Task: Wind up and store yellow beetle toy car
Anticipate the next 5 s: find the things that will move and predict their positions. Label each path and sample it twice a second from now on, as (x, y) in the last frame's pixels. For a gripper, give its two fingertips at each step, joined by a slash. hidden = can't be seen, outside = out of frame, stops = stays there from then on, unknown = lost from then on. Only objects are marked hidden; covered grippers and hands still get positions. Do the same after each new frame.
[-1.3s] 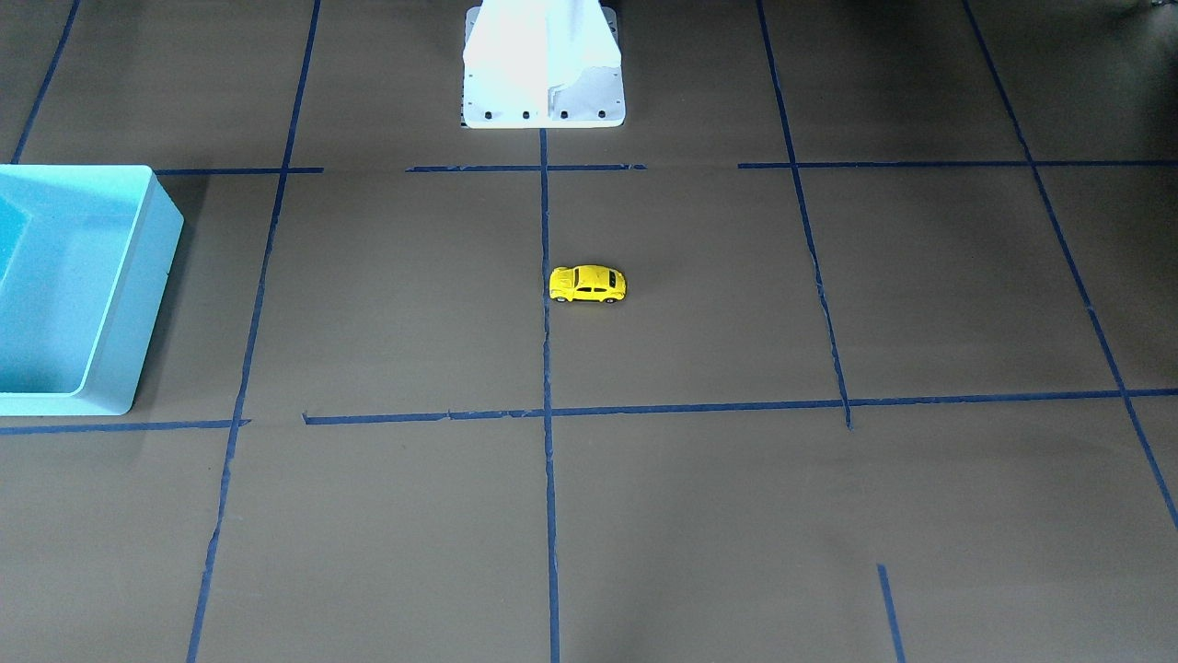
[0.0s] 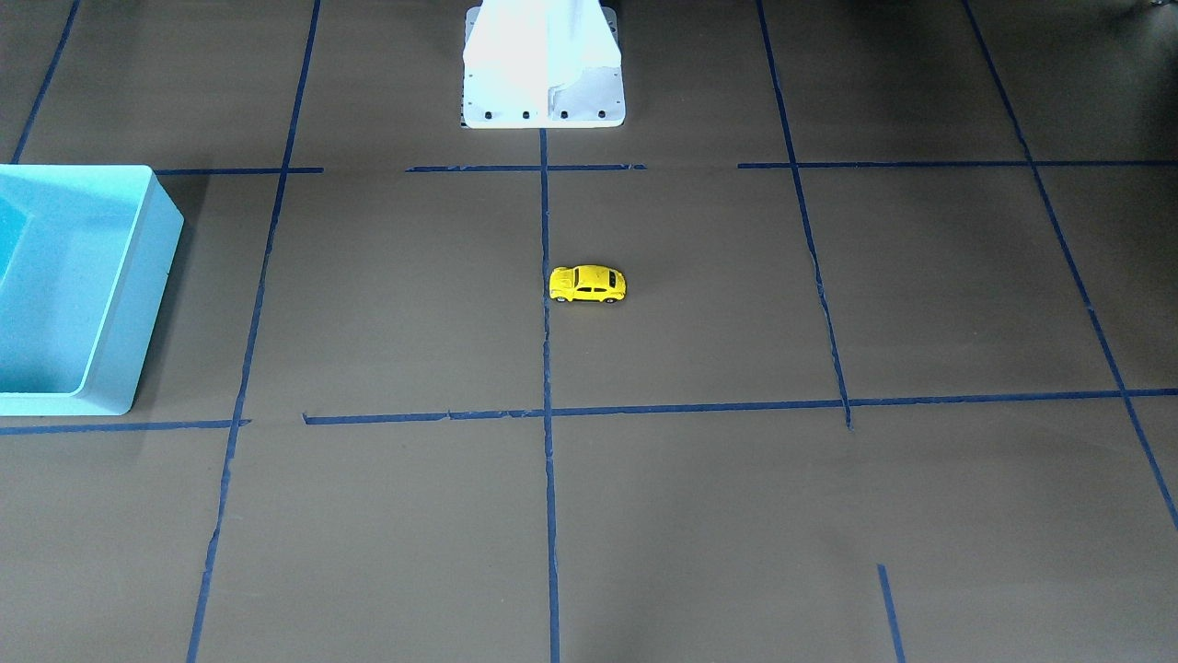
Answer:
robot's left gripper: outside outside outside/(1148, 191) (1086, 244)/(1007, 205) (892, 259)/(840, 208) (765, 232)/(741, 178) (689, 233)/(686, 180) (652, 261)/(652, 208) (623, 283)/(622, 229) (596, 303)/(596, 249) (581, 304)/(583, 251)

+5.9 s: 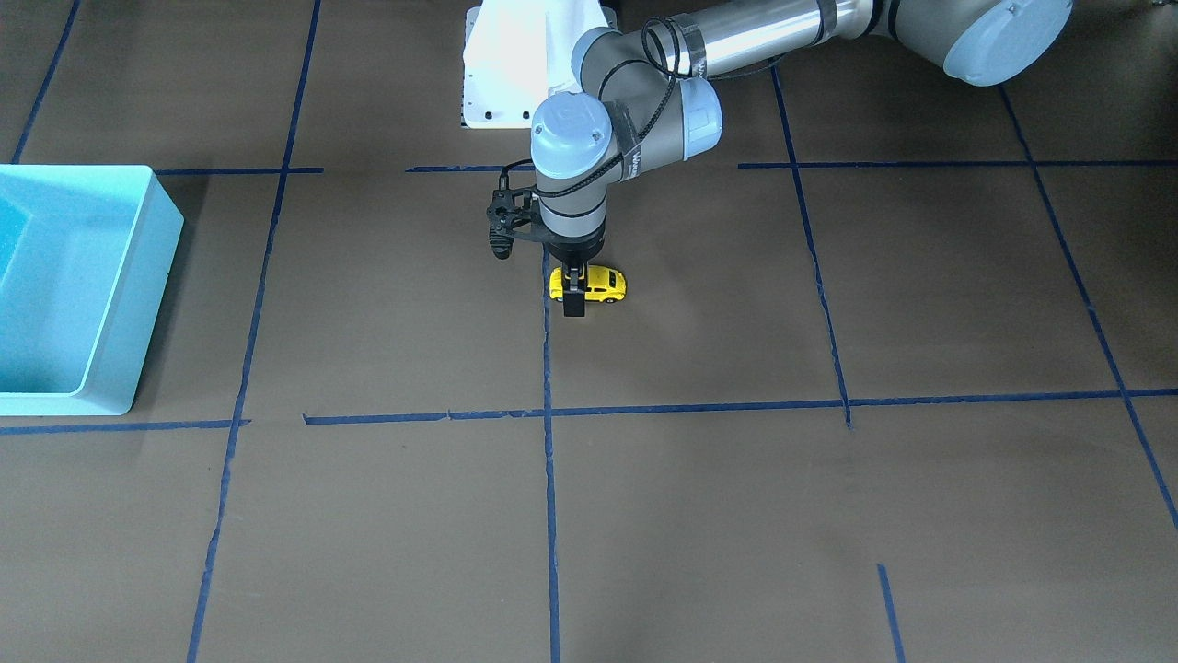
yellow beetle toy car: (587, 284) (587, 284) (588, 285) (588, 288) (586, 291) (578, 298) (579, 303) (589, 306) (622, 308) (684, 309) (747, 309)
robot's left gripper: (577, 309)/(579, 256) (568, 307)/(571, 255) (569, 299)/(570, 266) (571, 298)/(572, 269) (567, 308)/(569, 278) (558, 313)/(560, 283) (553, 315)/(554, 285) (570, 319)/(570, 290) (596, 325)/(596, 295) (656, 334)/(655, 304) (723, 327)/(720, 297)

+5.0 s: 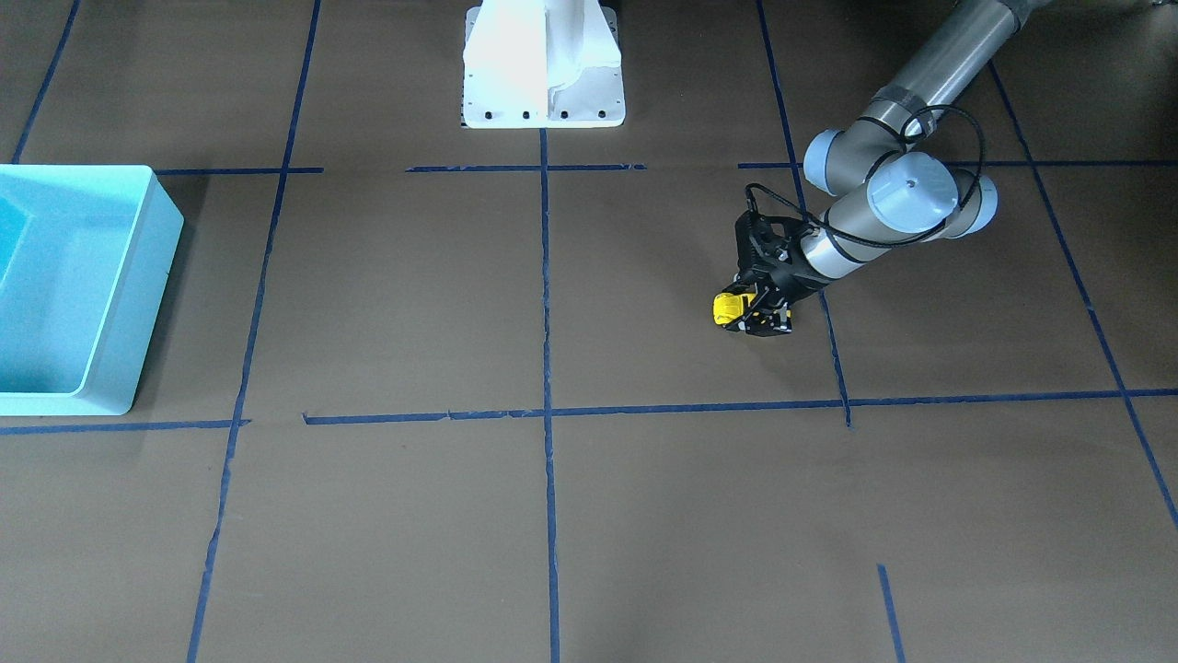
yellow beetle toy car: (751, 309) (639, 298) (518, 287) (376, 275) (234, 264) stops
robot's left gripper: (727, 326)/(724, 296) (778, 330)/(769, 278) (810, 339)/(796, 282) (877, 308)/(848, 250) (940, 295)/(897, 241) (1074, 277)/(1009, 237) outside/(1127, 230) outside outside stops
robot's right gripper: outside outside outside outside outside outside outside outside (71, 264)/outside (238, 207)/(200, 261) (252, 217)/(242, 270)

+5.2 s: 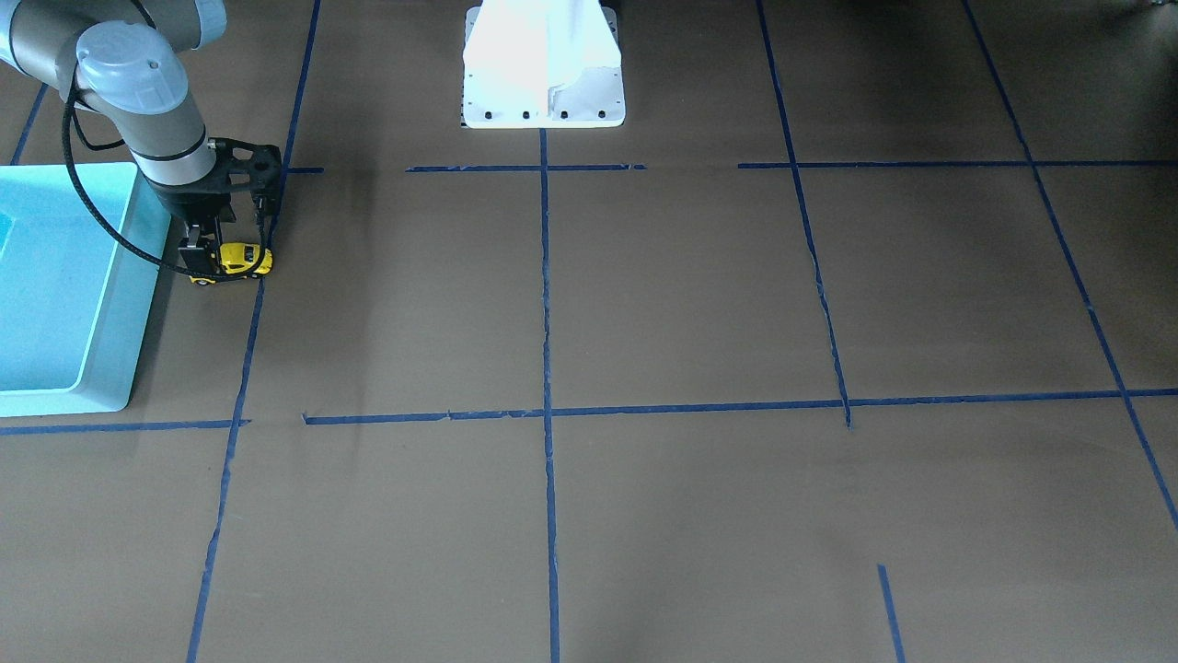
yellow beetle toy car: (230, 263) (230, 263) (227, 265) (223, 267) (132, 273) (40, 279) (20, 287) (43, 296) (53, 298) stops
robot's right gripper: (248, 225)/(245, 278) (247, 233)/(248, 285) (257, 246)/(259, 293) (244, 247)/(244, 273) (178, 212)/(173, 239) (37, 249)/(28, 277) (65, 291)/(55, 318) (86, 295)/(77, 322) (100, 291)/(92, 318) (110, 282)/(98, 324) (86, 257)/(63, 315)

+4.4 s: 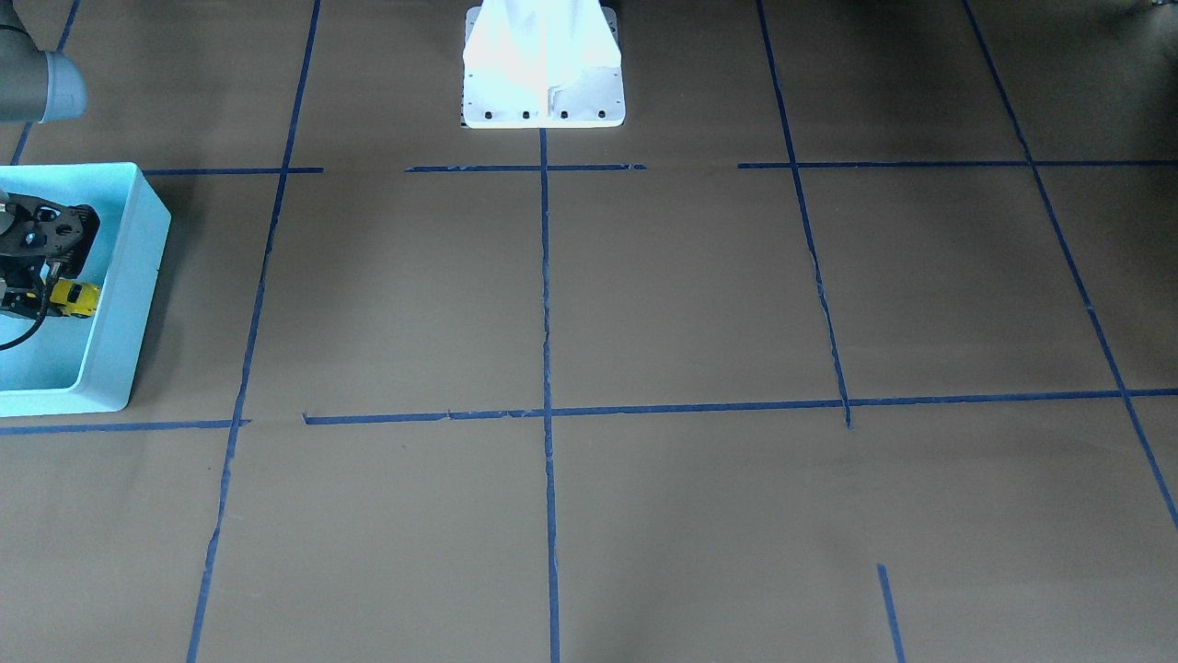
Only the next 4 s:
robot's right gripper: (106, 287)/(96, 321) (106, 263)/(88, 320) (6, 232)/outside outside outside outside outside outside outside

